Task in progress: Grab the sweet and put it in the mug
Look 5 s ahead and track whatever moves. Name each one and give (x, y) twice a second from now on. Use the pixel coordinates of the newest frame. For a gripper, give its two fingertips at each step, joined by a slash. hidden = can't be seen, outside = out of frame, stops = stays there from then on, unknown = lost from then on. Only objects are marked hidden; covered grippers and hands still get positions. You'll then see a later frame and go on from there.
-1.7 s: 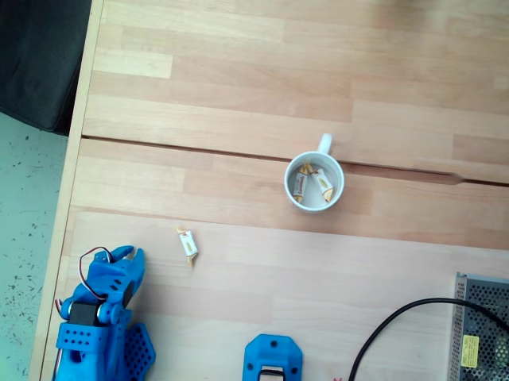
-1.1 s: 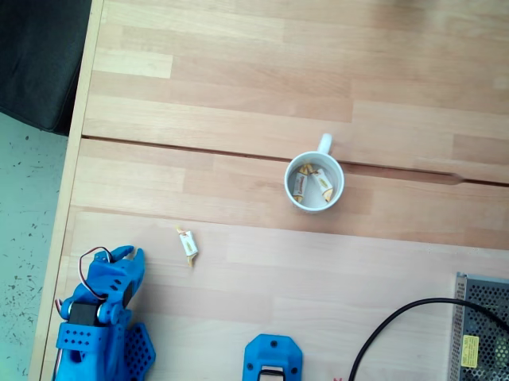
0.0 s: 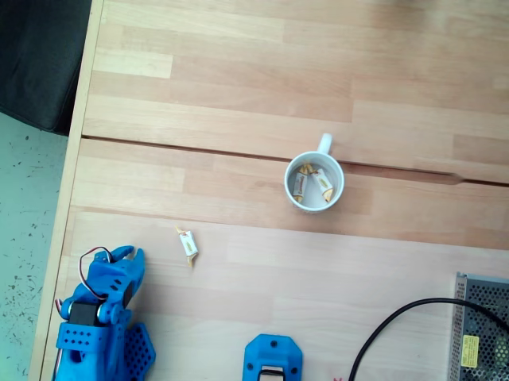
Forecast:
gripper: (140, 250)/(137, 249) (136, 238)/(132, 237) (163, 229)/(159, 227) (184, 247)/(180, 246) (186, 244)/(183, 243) (187, 243)/(183, 242) (191, 234)/(187, 233) (186, 239)/(182, 238) (182, 245)/(179, 243) (183, 247)/(163, 242) (195, 249)/(174, 244)

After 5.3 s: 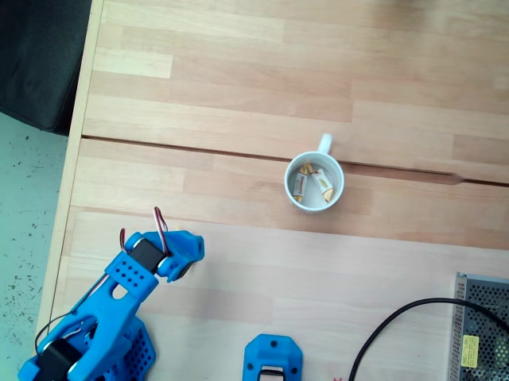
white and gold wrapped sweet: hidden hidden hidden hidden hidden hidden (208, 210) (244, 200) (301, 190) (311, 185) (315, 198)
gripper: (197, 245)/(177, 240) (196, 249)/(176, 244) (203, 242)/(184, 237) (205, 242)/(185, 237) (203, 245)/(183, 241) (203, 245)/(196, 243) (215, 220)/(208, 218) (249, 204)/(244, 198) (314, 196)/(309, 189) (325, 188)/(319, 181) (325, 189)/(310, 170)

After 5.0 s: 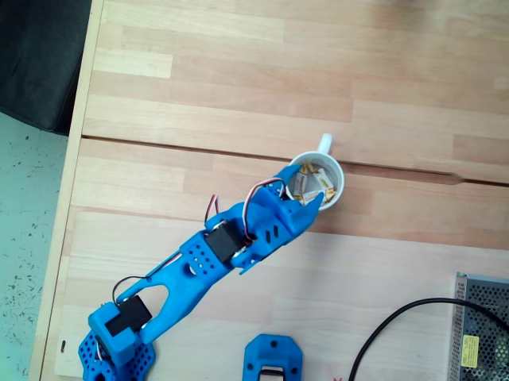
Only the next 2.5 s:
gripper: (325, 189)/(310, 170) (246, 194)/(243, 190) (152, 239)/(149, 238) (143, 255)/(140, 254) stops

